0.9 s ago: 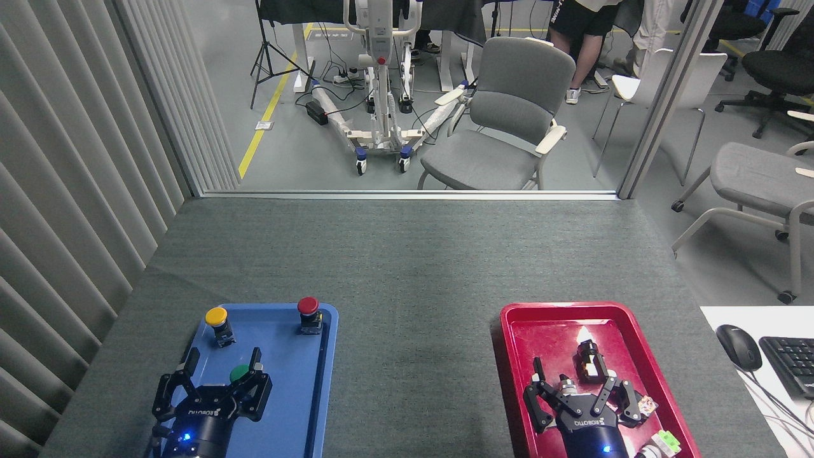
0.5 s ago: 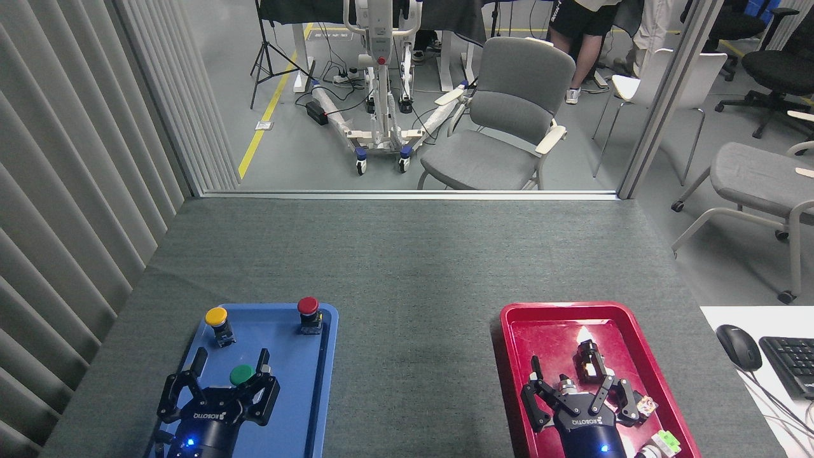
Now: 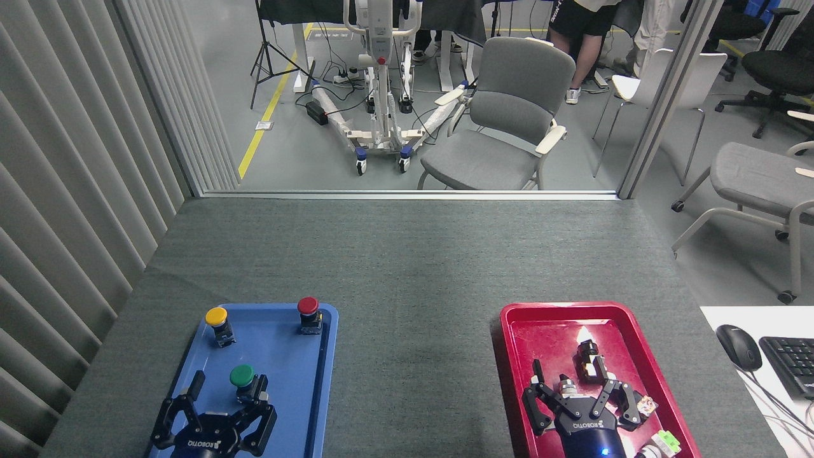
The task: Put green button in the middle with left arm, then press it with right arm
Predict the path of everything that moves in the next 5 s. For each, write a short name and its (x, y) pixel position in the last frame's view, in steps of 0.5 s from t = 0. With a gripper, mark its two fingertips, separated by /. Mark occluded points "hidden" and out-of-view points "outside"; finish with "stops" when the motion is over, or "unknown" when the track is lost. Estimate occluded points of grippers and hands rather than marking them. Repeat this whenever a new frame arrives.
green push button: (246, 385) (246, 385) (246, 385) (246, 385) (263, 359) (417, 376) (439, 399) stops
robot's left gripper: (203, 371)/(261, 374) (211, 392)/(265, 394) (217, 381)/(266, 387) (234, 376)/(252, 378) (272, 350)/(272, 350) (426, 372)/(426, 372) (422, 385)/(463, 414) (352, 372)/(399, 394) (204, 400)/(262, 405) (175, 383)/(235, 383) (172, 386)/(232, 385)
robot's right gripper: (593, 357)/(537, 360) (600, 355)/(543, 358) (606, 353)/(549, 357) (633, 348)/(574, 352) (623, 358)/(565, 360) (622, 359)/(564, 361) (592, 344)/(539, 348) (520, 347)/(520, 347) (442, 360)/(442, 360) (429, 387)/(429, 387) (471, 350)/(428, 365)

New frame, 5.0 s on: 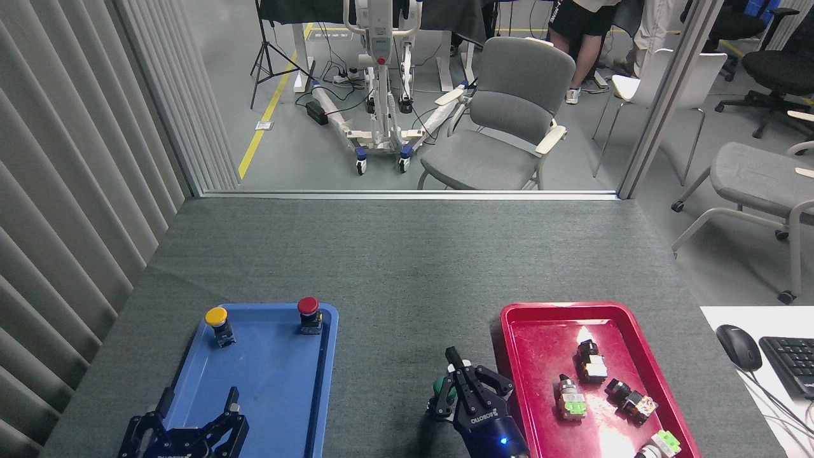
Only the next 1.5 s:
robot's left gripper: (172, 386)/(232, 385) (181, 389)/(240, 390) (200, 385)/(257, 388) (220, 380)/(276, 385)
robot's right gripper: (475, 348)/(428, 364) (563, 350)/(509, 352) (597, 366)/(541, 366) (596, 374)/(540, 375)

